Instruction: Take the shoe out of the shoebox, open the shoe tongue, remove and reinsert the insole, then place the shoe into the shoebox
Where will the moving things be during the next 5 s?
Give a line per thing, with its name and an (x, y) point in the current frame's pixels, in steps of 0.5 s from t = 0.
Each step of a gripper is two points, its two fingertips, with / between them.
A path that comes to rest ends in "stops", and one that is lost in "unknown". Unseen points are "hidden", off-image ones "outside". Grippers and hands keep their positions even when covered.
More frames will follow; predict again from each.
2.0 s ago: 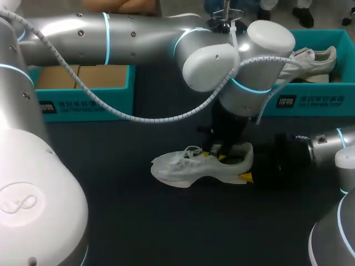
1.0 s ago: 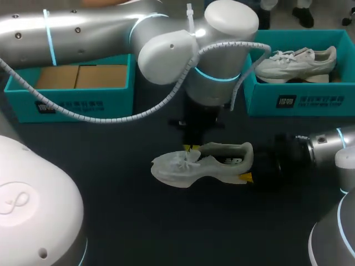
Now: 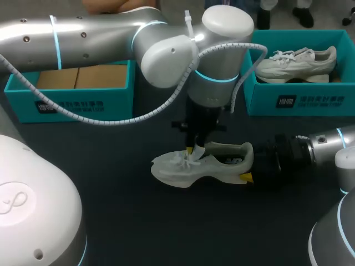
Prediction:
robot's left gripper: (190, 152)/(193, 152) (182, 151)/(184, 151) (167, 158)/(180, 157) (172, 157)/(175, 157) (170, 157)/(175, 157) (171, 138)/(199, 143) (183, 120)/(208, 136) (192, 118)/(205, 140) (207, 122)/(211, 146) (217, 133)/(218, 144) (218, 138)/(218, 138)

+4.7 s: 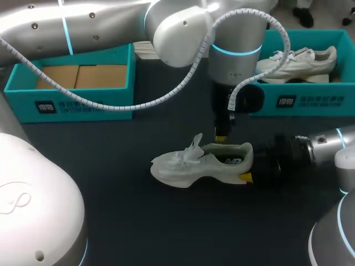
robot's left gripper: (219, 136)/(219, 140) (218, 139)/(218, 139) (219, 146)/(219, 146) (220, 157)/(220, 158) (219, 166)/(219, 167) (217, 166)/(217, 168) (217, 161)/(217, 168) (214, 167)/(214, 174) (213, 171)/(213, 172) (214, 171)/(214, 172) (214, 164)/(214, 165)

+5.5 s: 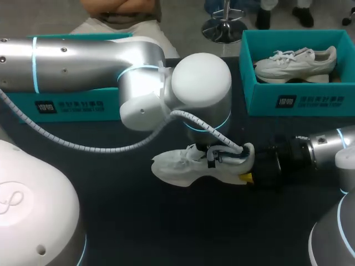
blue insole: (204, 163) (204, 161) (206, 161) (208, 162) hidden hidden hidden (210, 165) (212, 163) (223, 155) (239, 132)
robot's left gripper: (211, 153)/(211, 154) (208, 155)/(208, 155) (214, 154)/(214, 155) (222, 151)/(224, 161) (224, 155)/(224, 167) (225, 155)/(226, 168) (226, 153)/(227, 165) (230, 156)/(230, 158) (231, 153)/(231, 155) (247, 145)/(248, 147) (262, 120)/(263, 122)

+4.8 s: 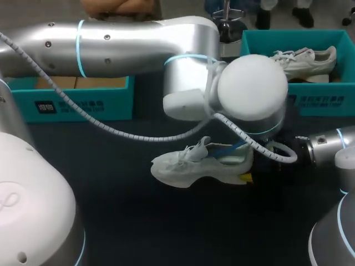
blue insole: (234, 146) (246, 111) (242, 78) (228, 64) (225, 63) (215, 54) (204, 43) (194, 32) (187, 23) (184, 22) (184, 22)
robot's left gripper: (260, 134)/(261, 136) (263, 94)/(264, 96) (253, 56)/(254, 57) (232, 41)/(233, 42) (231, 42)/(232, 43) (223, 26)/(224, 27) (204, 12)/(205, 12) outside outside outside outside

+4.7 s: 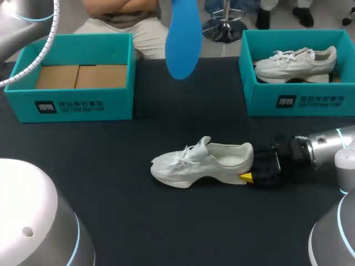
robot's right gripper: (239, 177)/(237, 158) (239, 178)/(237, 155) (250, 174)/(248, 150) (264, 166)/(260, 141) (263, 160)/(259, 134) (269, 157)/(265, 131) (276, 156)/(272, 130) (273, 157)/(270, 131) (273, 157)/(270, 131) (266, 155)/(264, 129) (239, 149)/(237, 123)

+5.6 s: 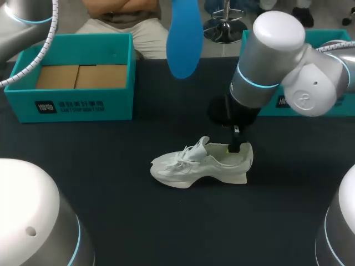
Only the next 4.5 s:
white sneaker: (202, 165) (202, 165) (202, 165) (202, 165) (208, 153) (214, 143) (214, 140) (221, 139) (226, 136) (230, 131)
robot's right gripper: (229, 152)/(226, 128) (228, 160)/(224, 137) (228, 158)/(226, 145) (227, 153)/(227, 152) (229, 143)/(229, 142) (238, 126)/(238, 125) (239, 125)/(238, 123) (247, 128)/(247, 127) (261, 137)/(262, 136) (259, 138)/(260, 138)

